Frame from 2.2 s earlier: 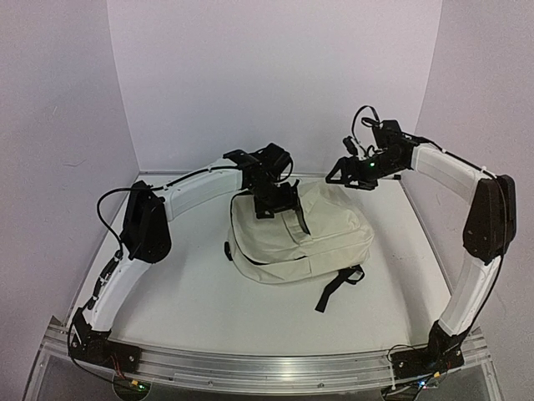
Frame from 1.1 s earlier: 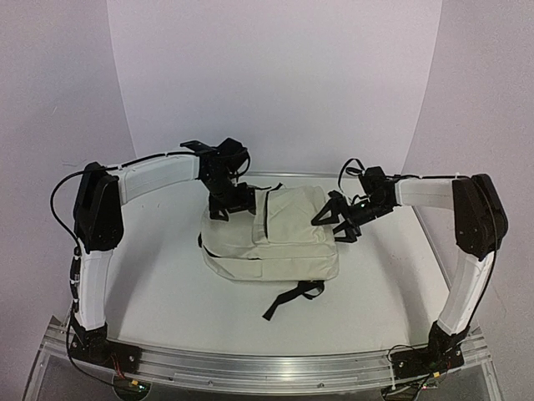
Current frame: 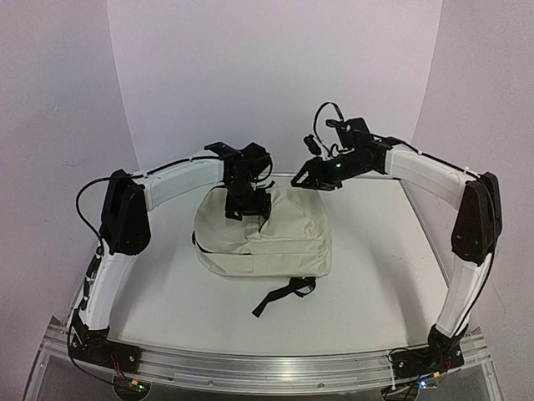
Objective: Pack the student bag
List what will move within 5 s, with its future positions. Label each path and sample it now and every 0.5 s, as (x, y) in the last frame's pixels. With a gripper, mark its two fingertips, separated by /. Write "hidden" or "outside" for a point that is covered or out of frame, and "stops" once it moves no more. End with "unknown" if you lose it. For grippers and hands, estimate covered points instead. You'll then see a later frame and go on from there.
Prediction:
robot's left gripper: (243, 219)/(267, 218) (246, 221)/(263, 220) (239, 230)/(258, 228) (244, 227)/(256, 226) (248, 211)/(248, 211) (235, 212)/(250, 205) (177, 214)/(201, 197) (192, 222)/(212, 207) (194, 217)/(214, 202) (207, 209)/(210, 207) (214, 200)/(214, 200)
robot's right gripper: (288, 187)/(295, 189) (269, 210)/(272, 210) (268, 210)/(272, 209) (262, 211)/(268, 210) (258, 213)/(264, 212) (252, 219)/(259, 217) (258, 180)/(271, 180) (269, 183)/(282, 187) (261, 177)/(268, 180) (266, 189)/(274, 192) (274, 192)/(282, 197)

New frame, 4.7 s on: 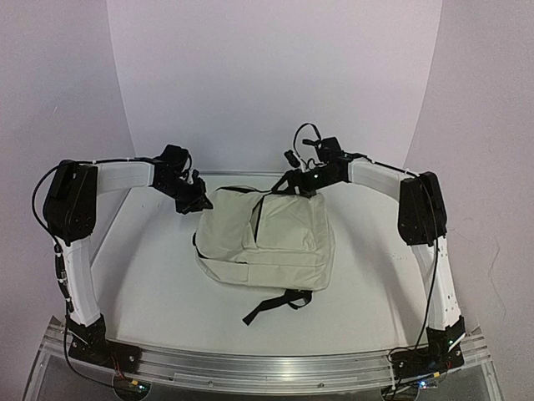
cream backpack: (264, 239) (264, 240) (264, 241) (264, 241) (264, 243) (261, 249) (251, 254) (244, 253) stops
robot's left gripper: (211, 206)/(212, 206) (214, 200)/(214, 200) (214, 200)/(214, 200) (214, 200)/(215, 200) (213, 200)/(214, 200) (212, 201)/(212, 201) (231, 191)/(231, 191) (222, 176)/(233, 169) (263, 192)/(276, 190) (255, 200)/(269, 202) (255, 209)/(267, 212)
robot's right gripper: (270, 193)/(277, 197) (273, 180)/(280, 184) (273, 193)/(279, 196) (270, 193)/(271, 193) (264, 188)/(264, 188) (260, 207)/(260, 207) (252, 211)/(252, 211) (259, 199)/(265, 201) (286, 191)/(294, 198) (278, 212)/(288, 222) (270, 208)/(278, 218)

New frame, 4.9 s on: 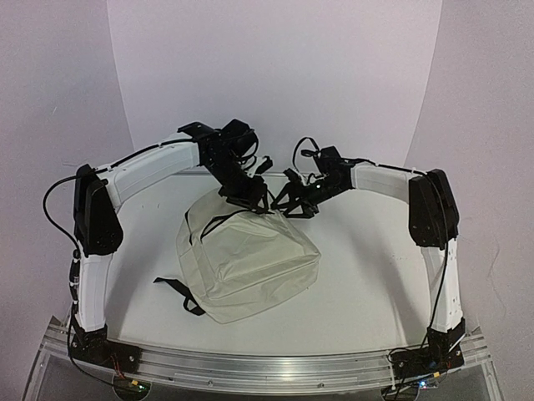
cream backpack: (244, 253) (244, 253) (244, 252) (250, 249) (256, 246) (256, 246) (258, 247) (264, 253) (274, 254) (279, 247) (285, 239)
robot's left gripper: (255, 208)/(267, 210) (260, 212)/(261, 212) (247, 212)/(247, 212) (217, 212)/(217, 212) (195, 237)/(195, 237) (177, 224)/(202, 217) (190, 225)/(205, 212) (207, 244)/(209, 243) (207, 211)/(226, 203) (207, 203)/(223, 197) (224, 238)/(225, 237)
robot's right gripper: (271, 207)/(279, 218) (273, 215)/(274, 215) (278, 212)/(278, 212) (284, 210)/(284, 210) (290, 207)/(290, 207) (291, 198)/(299, 206) (283, 184)/(291, 191) (347, 186)/(357, 196) (348, 222)/(355, 233) (338, 238)/(338, 238) (323, 194)/(323, 194)

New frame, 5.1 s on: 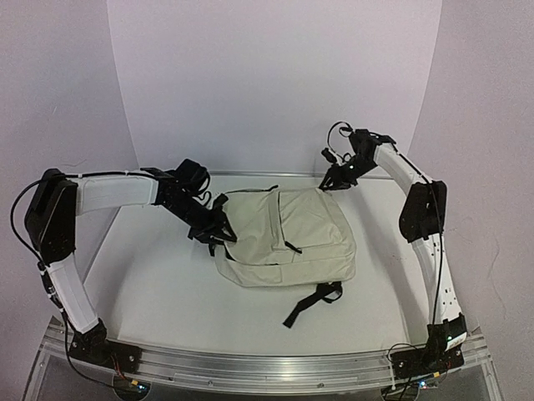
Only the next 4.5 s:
cream backpack: (286, 237) (288, 239) (288, 239) (279, 233) (275, 231) (279, 228) (281, 227) (278, 228) (275, 230) (274, 232)
robot's left gripper: (229, 242)/(235, 239) (213, 180)/(229, 171) (216, 220)/(232, 214) (224, 256)/(237, 251) (204, 200)/(222, 188) (226, 232)/(245, 222) (240, 240)/(261, 230) (204, 227)/(228, 214) (189, 223)/(214, 203) (171, 215)/(197, 194)
robot's right gripper: (316, 187)/(319, 188) (361, 160)/(372, 170) (352, 221)/(358, 240) (324, 185)/(327, 190) (343, 176)/(352, 194) (308, 203)/(317, 221) (307, 186)/(314, 203) (323, 209)/(332, 225) (297, 242)/(305, 251) (346, 198)/(358, 203)

